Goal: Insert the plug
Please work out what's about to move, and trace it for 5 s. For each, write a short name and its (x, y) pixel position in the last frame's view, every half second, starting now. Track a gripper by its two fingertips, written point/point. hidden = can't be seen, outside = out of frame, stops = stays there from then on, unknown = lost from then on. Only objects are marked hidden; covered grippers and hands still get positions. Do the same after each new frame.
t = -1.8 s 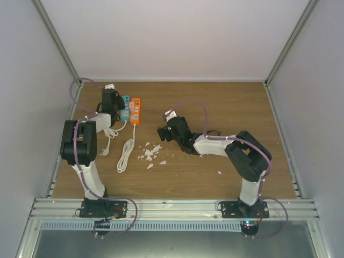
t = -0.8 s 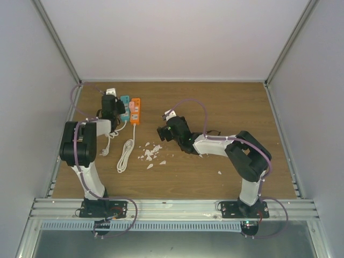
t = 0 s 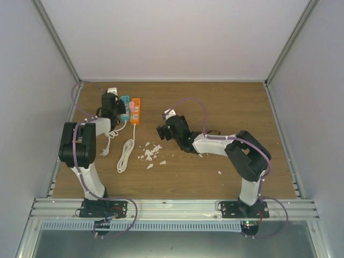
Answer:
teal power strip: (125, 108) (125, 108) (126, 105) (127, 103) (128, 102) (128, 101) (127, 102) (127, 104) (127, 105) hidden hidden
robot's left gripper: (116, 102)/(120, 101) (116, 101)/(121, 101) (119, 98)/(124, 98) (120, 96)/(125, 95) (121, 94)/(126, 94) (121, 94)/(125, 93) (120, 96)/(124, 95) (119, 99)/(123, 99) (118, 100)/(123, 99) (119, 100)/(123, 99) (112, 107)/(126, 106)

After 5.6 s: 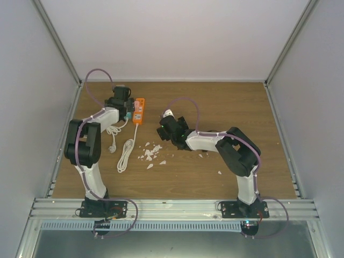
robot's left gripper: (111, 104)/(129, 103) (117, 90)/(117, 90) (121, 99)/(121, 99) (119, 98)/(119, 98) (120, 98)/(120, 98) (119, 97)/(119, 97) (111, 80)/(127, 76) (125, 94)/(141, 94) (132, 99)/(147, 103) (135, 100)/(149, 105) (136, 101)/(149, 106)
robot's right gripper: (162, 128)/(178, 120) (162, 128)/(178, 120) (162, 130)/(178, 122) (161, 130)/(177, 122) (161, 130)/(177, 121) (161, 130)/(177, 122) (160, 131)/(176, 123) (167, 116)/(188, 113) (201, 139)/(222, 142) (201, 148)/(218, 151) (202, 145)/(211, 147)

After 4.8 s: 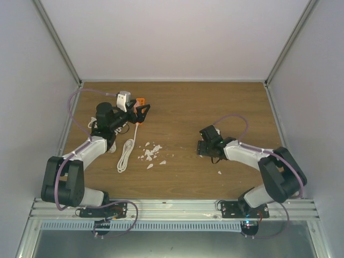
black power adapter: (204, 146) (202, 139) (193, 134) (181, 137) (189, 128) (192, 130) (190, 129) (185, 130) (179, 131) stops
robot's left gripper: (136, 101)/(149, 106) (136, 101)/(149, 106) (139, 101)/(151, 107) (145, 103)/(154, 113) (153, 108)/(159, 121) (168, 119)/(173, 141) (171, 128)/(180, 149) (175, 130)/(184, 148) (178, 128)/(185, 142) (180, 126)/(186, 138) (175, 118)/(184, 133)
robot's right gripper: (200, 148)/(213, 150) (203, 140)/(207, 141) (190, 134)/(193, 134) (179, 143)/(181, 142) (189, 130)/(192, 130) (192, 132)/(194, 134) (190, 130)/(192, 132) (187, 131)/(189, 133) (177, 135)/(179, 137) stops

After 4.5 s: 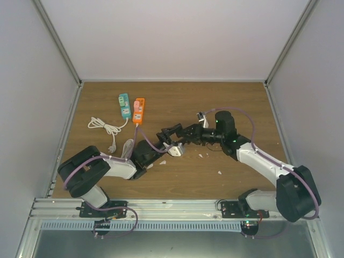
black power adapter: (178, 130) (178, 131) (178, 131) (178, 132) (178, 134) (176, 146) (174, 151) (174, 150) hidden hidden hidden
robot's left gripper: (180, 126)/(186, 137) (174, 118)/(184, 133) (176, 121)/(182, 130) (176, 123)/(179, 128) (173, 121)/(179, 130) (145, 107)/(162, 121) (144, 107)/(161, 120) (144, 108)/(161, 121) (145, 107)/(162, 120) (143, 107)/(161, 119) (142, 107)/(159, 119)
robot's right gripper: (179, 133)/(181, 135) (179, 134)/(181, 136) (179, 135)/(181, 136) (179, 136)/(180, 137) (180, 135)/(182, 137) (183, 148)/(186, 149) (169, 150)/(178, 151) (174, 150)/(189, 147) (169, 152)/(183, 145) (171, 154)/(182, 145) (174, 153)/(183, 144)

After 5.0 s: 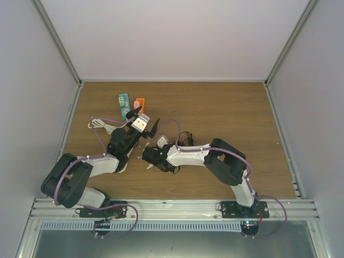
black power adapter: hidden (174, 147) hidden hidden hidden (205, 129) (211, 128) (209, 129) (206, 131) (205, 131) (203, 132)
robot's left gripper: (142, 107)/(159, 119) (141, 106)/(159, 118) (140, 105)/(158, 116) (140, 104)/(158, 116) (142, 106)/(160, 118) (160, 115)/(171, 132) (191, 130)/(198, 149) (200, 134)/(209, 149) (200, 135)/(210, 147) (201, 132)/(211, 144) (199, 128)/(208, 137)
robot's right gripper: (173, 153)/(183, 144) (169, 152)/(177, 143) (168, 151)/(175, 143) (172, 148)/(177, 143) (184, 134)/(190, 131) (202, 123)/(209, 124) (208, 122)/(214, 123) (206, 124)/(211, 124) (204, 126)/(208, 125) (202, 126)/(207, 126) (200, 127)/(205, 127)

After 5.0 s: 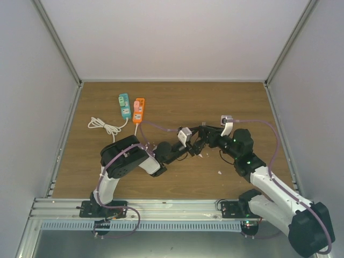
black power adapter: (203, 132) (202, 132) (201, 131) (200, 129) (198, 130) (196, 130) (195, 128) (189, 115) (171, 108) (158, 132) (164, 144)
robot's left gripper: (199, 128)/(208, 137) (200, 127)/(207, 136) (200, 128)/(205, 135) (198, 128)/(201, 132) (193, 124)/(201, 134) (191, 122)/(199, 132) (196, 126)/(198, 130) (188, 115)/(191, 119) (170, 105)/(174, 109) (157, 131)/(161, 135) (163, 142)/(167, 147)
robot's right gripper: (201, 127)/(205, 127) (199, 127)/(204, 127) (198, 127)/(203, 126) (199, 126)/(203, 125) (197, 127)/(202, 126) (195, 127)/(199, 126) (195, 127)/(200, 125) (213, 122)/(229, 124) (197, 130)/(212, 129) (165, 153)/(171, 140) (164, 155)/(168, 142)

